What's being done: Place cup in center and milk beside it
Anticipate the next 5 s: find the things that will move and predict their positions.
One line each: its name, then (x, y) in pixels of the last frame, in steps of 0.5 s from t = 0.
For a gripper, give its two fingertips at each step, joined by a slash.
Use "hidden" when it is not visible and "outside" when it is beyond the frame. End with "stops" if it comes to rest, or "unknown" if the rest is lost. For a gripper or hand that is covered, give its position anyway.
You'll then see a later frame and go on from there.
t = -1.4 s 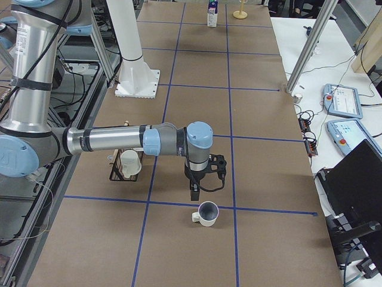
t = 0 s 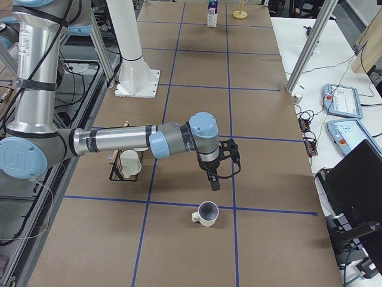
white mug with dark interior: (207, 214) (207, 214) (207, 214) (207, 214) (208, 218) (226, 184) (230, 152) (223, 121) (216, 90) (208, 84) (202, 80)
robot's right gripper: (210, 171)/(215, 190) (212, 182)/(216, 202) (210, 188)/(212, 206) (207, 200)/(208, 208) (209, 206)/(209, 206) (224, 179)/(224, 180) (240, 129)/(240, 129) (235, 97)/(236, 98) (217, 82)/(217, 82) (206, 74)/(206, 74) (204, 73)/(204, 74)

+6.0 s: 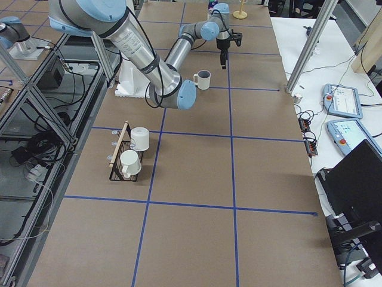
robot's left gripper: outside outside outside outside outside outside/(212, 4) (213, 2)/(211, 6) (212, 3)/(210, 8) (213, 5)/(211, 10) (213, 7)/(212, 11) (214, 8)/(213, 11)
robot's right gripper: (226, 62)/(225, 71) (250, 92)/(255, 104) (241, 154)/(250, 170) (207, 197)/(210, 218) (206, 199)/(209, 221) (205, 200)/(208, 221) stops

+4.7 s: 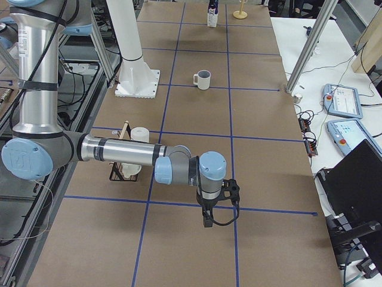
blue and white milk carton: (213, 14) (214, 12) (217, 11) (216, 22) (212, 37) (207, 53) (206, 59) (205, 63) stops
robot's left gripper: (214, 8)/(212, 11) (215, 7)/(214, 10) (218, 3)/(217, 5) (221, 12)/(221, 14) (217, 32)/(217, 35) (208, 46)/(209, 50) (208, 53)/(208, 57) (206, 55)/(207, 59) (206, 50)/(206, 57) (206, 40)/(207, 47) (214, 29)/(213, 37)

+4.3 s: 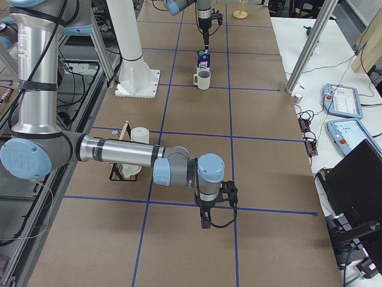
robot's left gripper: (206, 44)/(207, 51) (210, 35)/(210, 42) (219, 19)/(218, 26) outside/(222, 6) outside outside outside/(206, 3) stops

